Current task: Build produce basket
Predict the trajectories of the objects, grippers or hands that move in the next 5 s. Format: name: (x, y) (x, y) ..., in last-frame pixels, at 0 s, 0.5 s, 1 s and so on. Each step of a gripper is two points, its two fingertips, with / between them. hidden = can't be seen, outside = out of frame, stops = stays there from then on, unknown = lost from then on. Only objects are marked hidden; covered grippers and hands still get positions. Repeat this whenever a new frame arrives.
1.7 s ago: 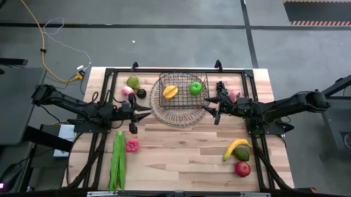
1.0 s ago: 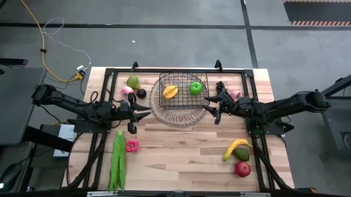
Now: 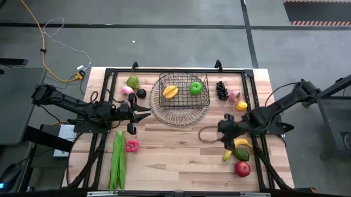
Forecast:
yellow banana: (235, 147) hidden hidden hidden (218, 127) (196, 119) (194, 117) (193, 113) (192, 96) (192, 88) (193, 92)
red pomegranate: (242, 169) (244, 171) (246, 172) (253, 175) stops
robot's right gripper: (218, 140)/(219, 133) (230, 154)/(228, 147) (231, 152)/(228, 145) (227, 146)/(223, 140) (213, 128)/(212, 126) (195, 113)/(195, 111) (196, 103)/(197, 101) (195, 109)/(195, 106) (195, 100)/(196, 97) (189, 72)/(190, 70) (183, 83)/(184, 81)

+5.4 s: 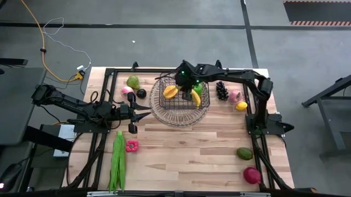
robot's left gripper: (151, 109)/(151, 112) (151, 109)/(151, 112) (151, 109)/(151, 112) (151, 109)/(151, 112) (151, 109)/(151, 112) (151, 109)/(151, 112) (153, 122)/(151, 127) (147, 137)/(144, 147) (133, 141)/(131, 149) stops
robot's right gripper: (181, 91)/(181, 88) (180, 90)/(180, 87) (182, 91)/(184, 83) (202, 104)/(204, 96) (200, 109)/(201, 99) stops

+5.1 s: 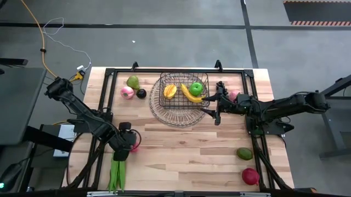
pink-red bell pepper: (132, 146) (132, 146) (132, 146) (132, 146) (134, 144) (140, 131) (147, 119) (154, 107) (163, 103) (171, 98) (178, 95)
robot's left gripper: (132, 142)/(131, 148) (130, 142)/(130, 145) (133, 146)/(132, 149) (134, 145)/(133, 148) (132, 144)/(131, 147) (133, 144)/(132, 147) (135, 144)/(135, 145) (155, 103)/(155, 103) (176, 87)/(176, 87) (179, 90)/(179, 90) (177, 91)/(177, 92)

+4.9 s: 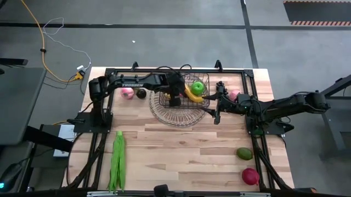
robot's left gripper: (178, 91)/(178, 91) (175, 94)/(175, 94) (177, 91)/(177, 92) (176, 82)/(177, 88) (179, 83)/(180, 89) (157, 106)/(157, 113) (152, 105)/(152, 111) stops
robot's right gripper: (200, 107)/(202, 98) (200, 107)/(202, 98) (200, 107)/(202, 98) (200, 107)/(202, 98) (200, 107)/(202, 98) (200, 107)/(202, 98) (200, 107)/(202, 98) (205, 95)/(210, 88) (224, 95)/(232, 92) (222, 100)/(229, 97) (223, 102)/(228, 99)

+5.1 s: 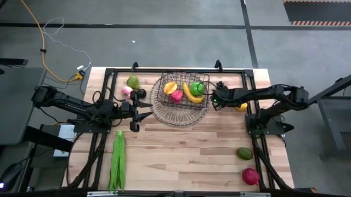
dark grape bunch: (222, 91) (222, 90) (222, 90) (220, 89) (218, 89) (215, 87) (208, 87) (198, 90) (188, 92) (191, 98) (195, 101)
robot's right gripper: (223, 101)/(227, 99) (225, 100)/(228, 99) (226, 99)/(227, 98) (224, 93)/(224, 93) (221, 84)/(222, 84) (219, 83)/(219, 83) (212, 85)/(212, 85) (193, 86)/(193, 86) (191, 87)/(191, 87) (194, 94)/(194, 94) (199, 98)/(199, 98)

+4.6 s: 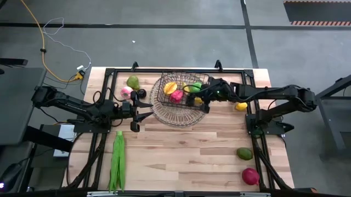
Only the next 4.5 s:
dark grape bunch: (191, 99) (196, 101) (197, 103) stops
robot's left gripper: (153, 106)/(153, 112) (153, 106)/(153, 112) (153, 106)/(153, 112) (153, 106)/(153, 112) (153, 106)/(153, 112) (153, 106)/(153, 112) (153, 106)/(153, 112) (153, 106)/(154, 112) (153, 106)/(154, 112) (153, 98)/(155, 105)
robot's right gripper: (195, 95)/(195, 95) (200, 99)/(200, 99) (203, 101)/(203, 101) (203, 102)/(203, 101) (202, 104)/(203, 97) (209, 106)/(210, 98) (210, 105)/(212, 97) (210, 105)/(212, 97) (211, 102)/(211, 102) (211, 102)/(211, 102)

